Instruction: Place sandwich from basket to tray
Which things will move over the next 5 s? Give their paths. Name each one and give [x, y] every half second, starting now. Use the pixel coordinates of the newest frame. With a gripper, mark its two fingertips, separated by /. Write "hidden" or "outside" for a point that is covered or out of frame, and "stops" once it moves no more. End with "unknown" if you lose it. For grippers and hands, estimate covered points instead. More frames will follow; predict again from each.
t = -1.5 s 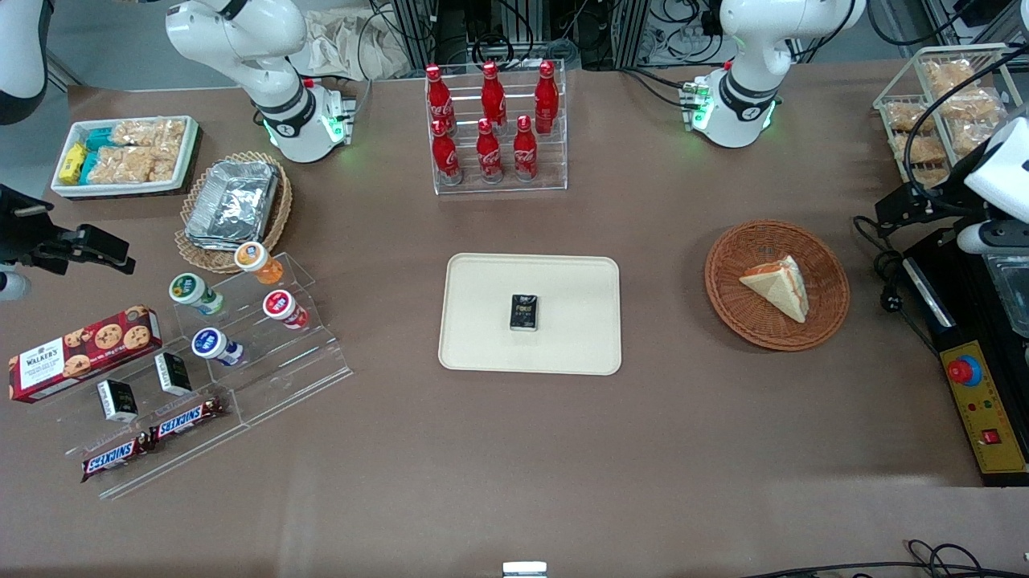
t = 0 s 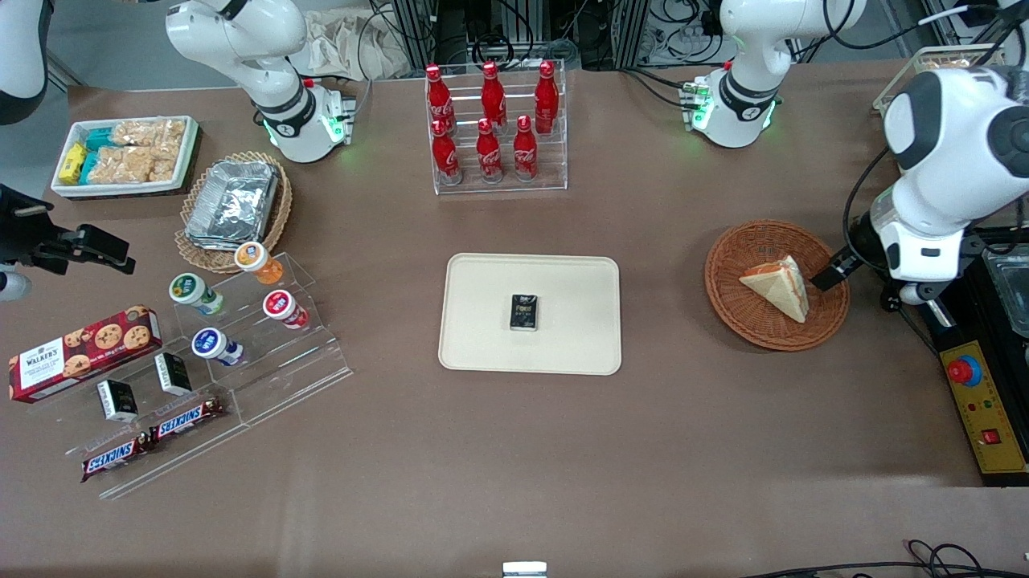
triangular sandwich: [778, 286] [778, 286] [778, 286] [778, 286] [781, 288] [805, 280] [826, 249] [814, 214] [687, 255] [621, 314] [602, 321]
gripper: [816, 284]/[850, 251] [793, 288]/[821, 255] [781, 291]/[804, 260] [772, 292]/[790, 266] [774, 289]/[782, 277] [793, 281]/[800, 273] [856, 241]/[868, 233] [802, 195]/[819, 192] [683, 227]/[699, 228] [619, 284]/[631, 285] [599, 299]/[610, 299]

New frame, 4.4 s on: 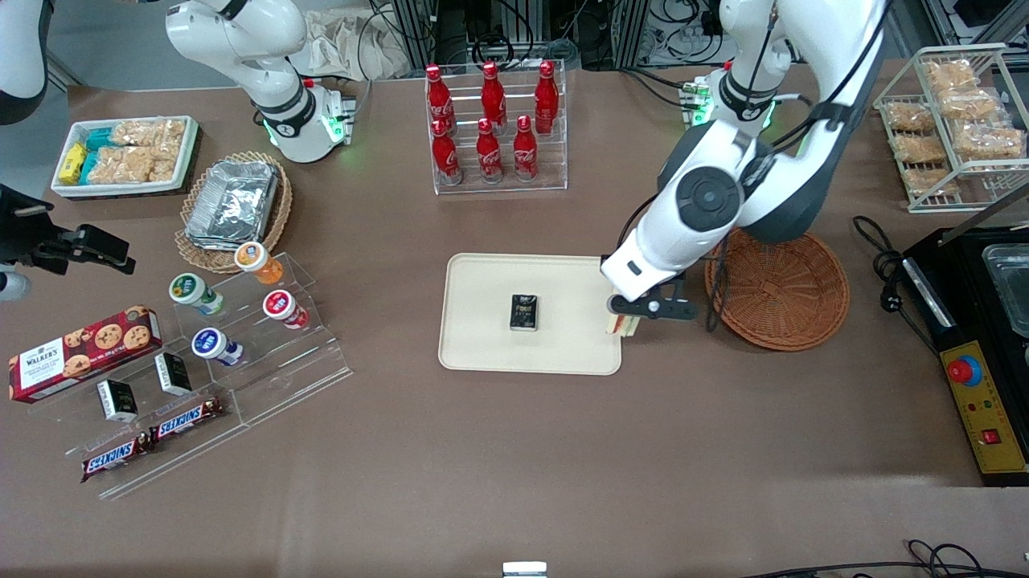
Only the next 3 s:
triangular sandwich: [624, 313] [603, 321] [600, 322] stops
gripper: [623, 280]/[636, 281] [600, 297]/[612, 298] [592, 307]/[603, 307] [588, 312]/[600, 312] [573, 315]/[613, 315] [590, 325]/[637, 319] [686, 309]/[737, 289]

